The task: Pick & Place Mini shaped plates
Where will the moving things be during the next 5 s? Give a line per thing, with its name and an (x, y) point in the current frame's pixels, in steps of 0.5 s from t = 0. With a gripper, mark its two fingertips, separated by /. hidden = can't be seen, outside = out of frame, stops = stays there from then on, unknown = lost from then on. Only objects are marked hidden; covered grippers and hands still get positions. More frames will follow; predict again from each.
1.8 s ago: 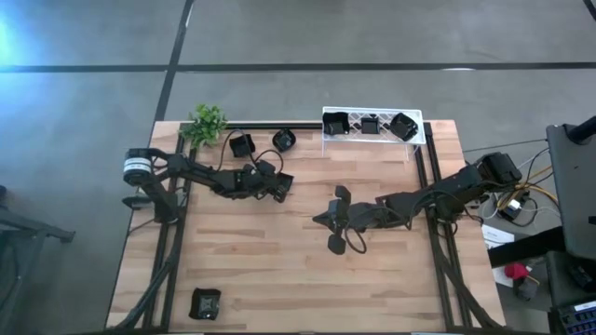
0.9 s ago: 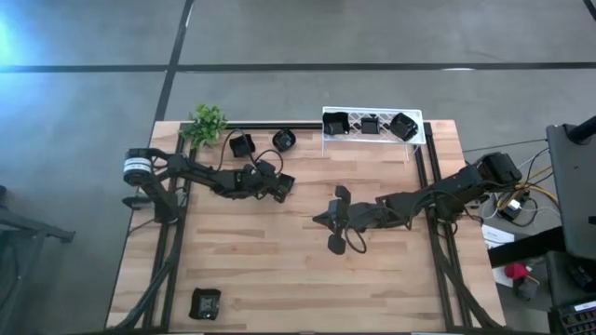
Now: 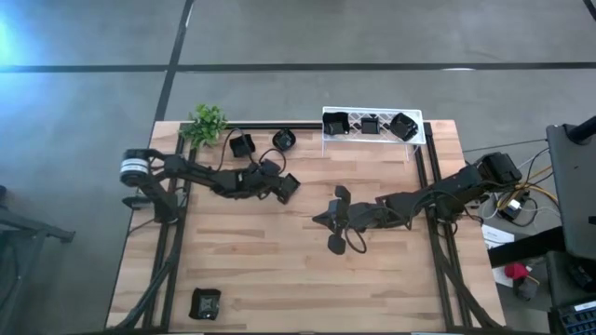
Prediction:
small black square plate: (290, 183) (293, 187) (295, 193) (297, 200) (299, 204) (299, 205) (303, 204) (308, 205) (312, 207) stops
robot's left gripper: (284, 179)/(284, 179) (289, 181)/(289, 182) (291, 188)/(291, 188) (293, 195)/(293, 195) (296, 198)/(296, 198) (296, 200)/(296, 200) (300, 199)/(300, 199) (307, 198)/(307, 198) (309, 203)/(309, 203) stops
robot's right gripper: (313, 220)/(313, 219) (313, 219)/(313, 219) (313, 219)/(313, 219) (313, 219)/(313, 219) (313, 219)/(313, 219) (314, 219)/(314, 219) (318, 208)/(320, 203) stops

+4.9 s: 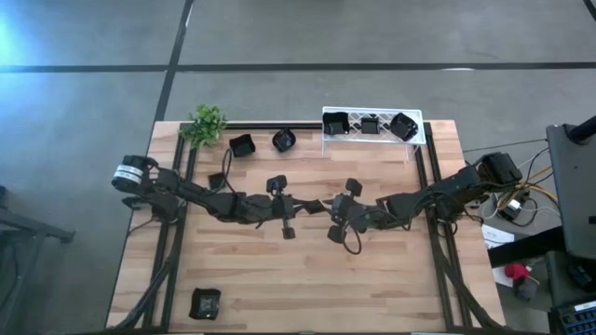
small black square plate: (314, 207) (314, 207) (314, 207) (314, 207) (314, 207) (314, 207) (314, 207) (314, 208) (315, 208) (321, 195) (340, 160)
robot's left gripper: (310, 204)/(310, 204) (310, 204)/(310, 204) (310, 204)/(310, 204) (310, 204)/(310, 204) (310, 204)/(310, 204) (310, 203)/(310, 204) (310, 202)/(310, 205) (309, 200)/(310, 205) (308, 199)/(309, 204) (294, 199)/(295, 205) (290, 202)/(290, 207)
robot's right gripper: (321, 206)/(323, 203) (321, 206)/(322, 203) (321, 206)/(322, 203) (322, 205)/(322, 204) (322, 204)/(322, 204) (322, 204)/(322, 204) (322, 204)/(322, 204) (322, 205)/(322, 205) (322, 205)/(322, 205) (324, 202)/(325, 202) (350, 155)/(350, 155)

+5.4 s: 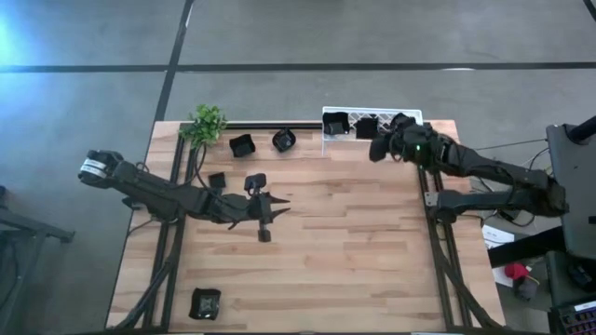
robot's left gripper: (290, 202)/(290, 208) (290, 202)/(290, 208) (290, 202)/(290, 208) (290, 202)/(290, 208) (290, 202)/(290, 208) (290, 202)/(290, 208) (289, 202)/(289, 208) (280, 215)/(280, 221) (251, 254)/(250, 259) (222, 287)/(221, 293) (213, 284)/(212, 290)
robot's right gripper: (374, 132)/(374, 132) (379, 124)/(379, 124) (377, 126)/(377, 126) (376, 127)/(376, 127) (374, 127)/(378, 127) (377, 124)/(381, 124) (374, 131)/(376, 130) (360, 169)/(362, 167) (354, 194)/(354, 190) (353, 210)/(353, 206) (353, 211)/(353, 207)

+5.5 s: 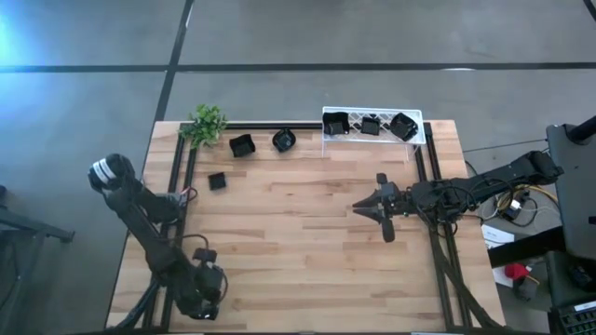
black square bowl: (205, 304) (205, 305) (213, 305) (234, 293) (257, 268) (280, 243) (294, 228) stops
robot's left gripper: (213, 289)/(212, 294) (213, 291)/(212, 293) (217, 297)/(217, 297) (247, 277)/(247, 277) (272, 230)/(272, 230) (290, 214)/(290, 214) stops

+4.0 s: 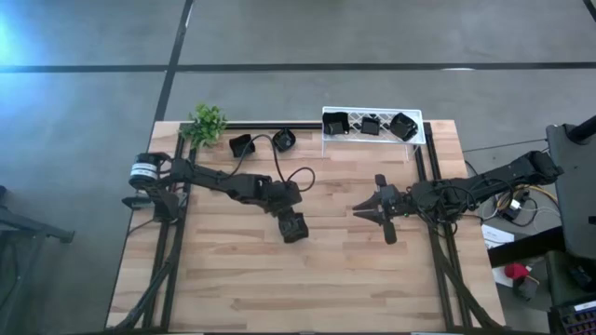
robot's left gripper: (294, 215)/(294, 215) (294, 215)/(294, 215) (295, 214)/(295, 214) (295, 214)/(295, 214) (294, 213)/(295, 215) (289, 199)/(290, 202) (268, 217)/(268, 221) (258, 236)/(258, 240) stops
robot's right gripper: (353, 214)/(353, 210) (353, 214)/(353, 210) (353, 214)/(353, 210) (353, 214)/(353, 210) (353, 214)/(353, 210) (353, 214)/(353, 210) (337, 217)/(337, 213) (311, 218)/(311, 215) (297, 222)/(298, 218) (295, 222)/(295, 219) (301, 225)/(303, 218)

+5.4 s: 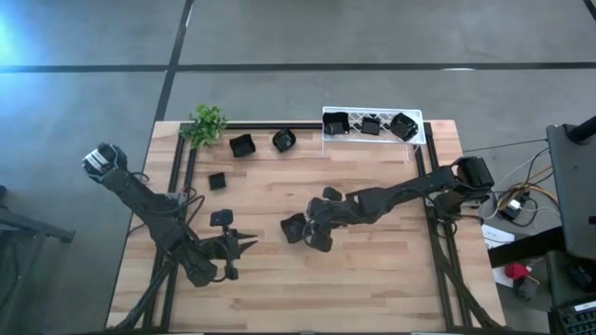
black square bowl: (296, 228) (296, 228) (296, 228) (296, 228) (297, 228) (299, 227) (302, 226) (307, 203) (323, 145) (332, 126) (334, 121)
robot's right gripper: (308, 225)/(310, 219) (308, 224)/(311, 219) (310, 219)/(314, 215) (305, 220)/(309, 216) (303, 222)/(307, 218) (303, 224)/(307, 220) (305, 221)/(305, 221) (310, 202)/(310, 202) (330, 137)/(330, 137) (344, 114)/(344, 114) (340, 120)/(340, 120)

